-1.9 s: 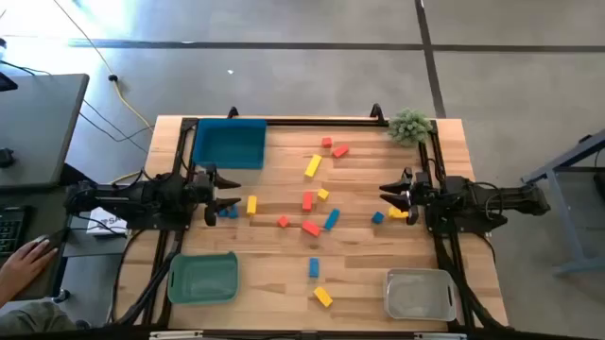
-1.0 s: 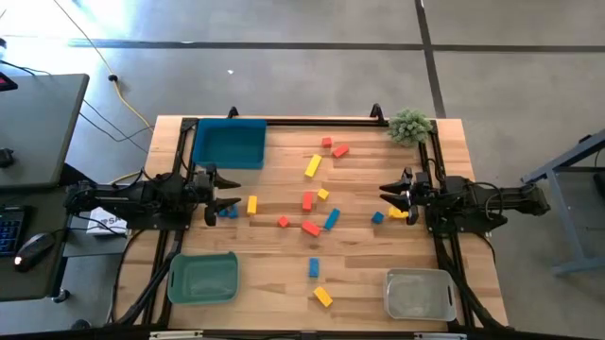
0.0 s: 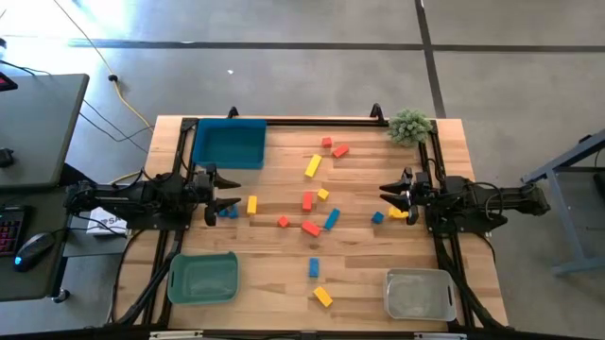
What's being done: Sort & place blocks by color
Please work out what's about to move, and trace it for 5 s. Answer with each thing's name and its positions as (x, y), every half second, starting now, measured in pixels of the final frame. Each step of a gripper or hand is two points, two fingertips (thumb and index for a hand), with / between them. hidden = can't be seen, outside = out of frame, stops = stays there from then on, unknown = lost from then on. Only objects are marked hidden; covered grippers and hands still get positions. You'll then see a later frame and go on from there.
robot's right gripper: (380, 195)/(379, 188) (380, 195)/(379, 188) (380, 195)/(379, 188) (380, 195)/(379, 188) (380, 195)/(379, 188) (388, 186)/(387, 179) (410, 161)/(411, 151) (396, 169)/(402, 159) (380, 194)/(387, 186) (376, 210)/(384, 202) (377, 220)/(386, 211)

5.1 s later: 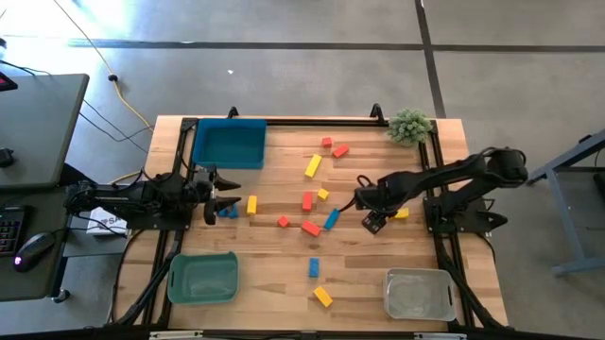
robot's left gripper: (241, 188)/(241, 199) (241, 184)/(240, 194) (239, 181)/(237, 188) (239, 180)/(237, 187) (233, 172)/(231, 180) (241, 173)/(242, 183) (246, 176)/(249, 185) (246, 175)/(249, 184) (246, 175)/(249, 184) (242, 182)/(245, 192) (237, 174)/(244, 179)
robot's right gripper: (377, 221)/(385, 211) (374, 222)/(382, 212) (375, 221)/(380, 215) (373, 223)/(376, 218) (364, 228)/(369, 223) (391, 258)/(395, 253) (406, 288)/(411, 283) (405, 303)/(411, 298) (404, 307)/(409, 303) (401, 309)/(412, 301) (397, 288)/(410, 282)

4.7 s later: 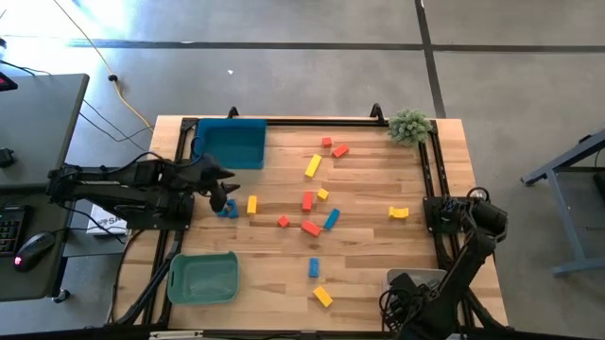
yellow rectangular block: (251, 205) (251, 205) (251, 205) (251, 205) (251, 205) (251, 206) (251, 208) hidden (243, 147) (235, 140) hidden
robot's left gripper: (236, 176)/(240, 185) (238, 177)/(246, 181) (241, 188)/(251, 192) (242, 195)/(252, 198) (248, 199)/(258, 202) (245, 203)/(255, 207) (252, 205)/(256, 208) (259, 193)/(262, 196) (249, 155)/(252, 159) (231, 135)/(234, 138) (230, 144)/(234, 148)
robot's right gripper: (403, 302)/(415, 295) (385, 279)/(398, 272) (358, 237)/(368, 227) (353, 201)/(361, 188) (353, 185)/(360, 173) (352, 183)/(360, 171) (349, 185)/(357, 173) (338, 200)/(346, 189) (319, 204)/(327, 193) (312, 206)/(320, 195) (311, 214)/(318, 203)

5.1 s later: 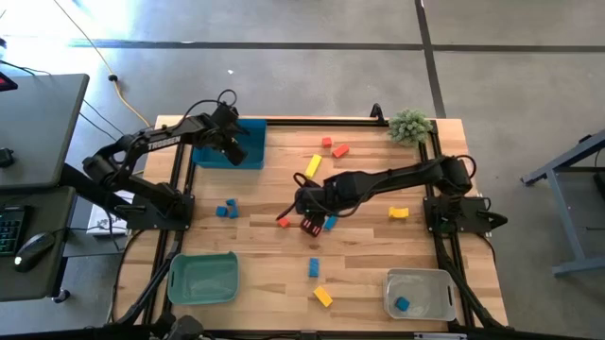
robot's left gripper: (230, 144)/(235, 149) (229, 146)/(236, 152) (227, 142)/(234, 148) (233, 153)/(239, 158) (239, 164)/(244, 168) (241, 171)/(247, 172) (253, 172)/(258, 172) (256, 172)/(261, 172) (263, 177)/(269, 177) (271, 181)/(277, 182) (274, 180)/(277, 181)
robot's right gripper: (311, 215)/(318, 204) (311, 228)/(319, 216) (310, 237)/(318, 225) (310, 240)/(317, 228) (312, 239)/(315, 233) (296, 226)/(298, 219) (289, 206)/(290, 199) (278, 197)/(279, 189) (278, 190)/(279, 182) stops

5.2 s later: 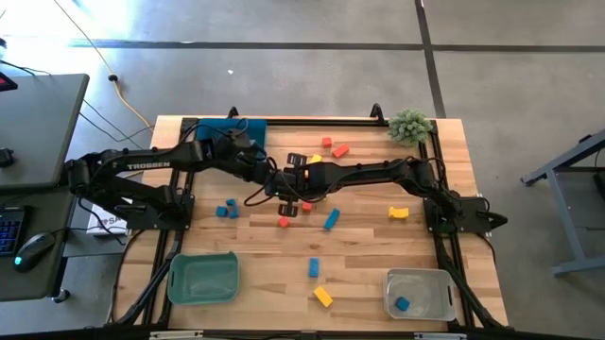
red rectangular block: hidden hidden (240, 230) (218, 261) hidden hidden (196, 278) stops
hand on the right: outside outside outside outside outside (548, 109)/(533, 115) (475, 9)/(462, 16) outside outside outside outside
robot's left gripper: (274, 180)/(277, 181) (261, 193)/(264, 195) (235, 228)/(238, 231) (212, 257)/(216, 260) (203, 266)/(207, 270) (194, 271)/(201, 278) (197, 273)/(205, 280) (212, 256)/(217, 262) (227, 222)/(230, 227) (230, 202)/(233, 208) (230, 200)/(232, 207)
robot's right gripper: (282, 187)/(283, 179) (285, 196)/(287, 181) (288, 196)/(289, 181) (288, 193)/(290, 179) (288, 196)/(290, 181) (289, 196)/(291, 181) (299, 201)/(300, 187) (319, 206)/(320, 192) (327, 226)/(324, 213) (334, 226)/(329, 214) (335, 224)/(328, 213)

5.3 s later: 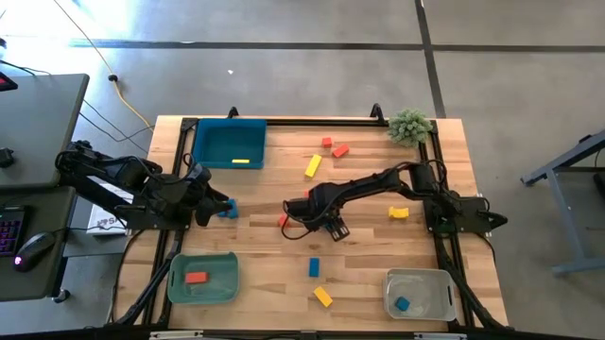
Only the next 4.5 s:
robot's left gripper: (229, 200)/(232, 207) (230, 197)/(233, 205) (231, 192)/(234, 200) (233, 178)/(237, 185) (233, 170)/(238, 176) (232, 166)/(238, 172) (232, 166)/(238, 171) (233, 166)/(239, 172) (233, 165)/(238, 173) (246, 162)/(249, 172)
robot's right gripper: (333, 225)/(329, 216) (333, 226)/(332, 222) (332, 234)/(332, 230) (361, 240)/(363, 236) (381, 250)/(385, 248) (399, 271)/(403, 270) (413, 287)/(419, 286) (411, 296)/(417, 294) (408, 298)/(419, 295) (393, 284)/(405, 282)

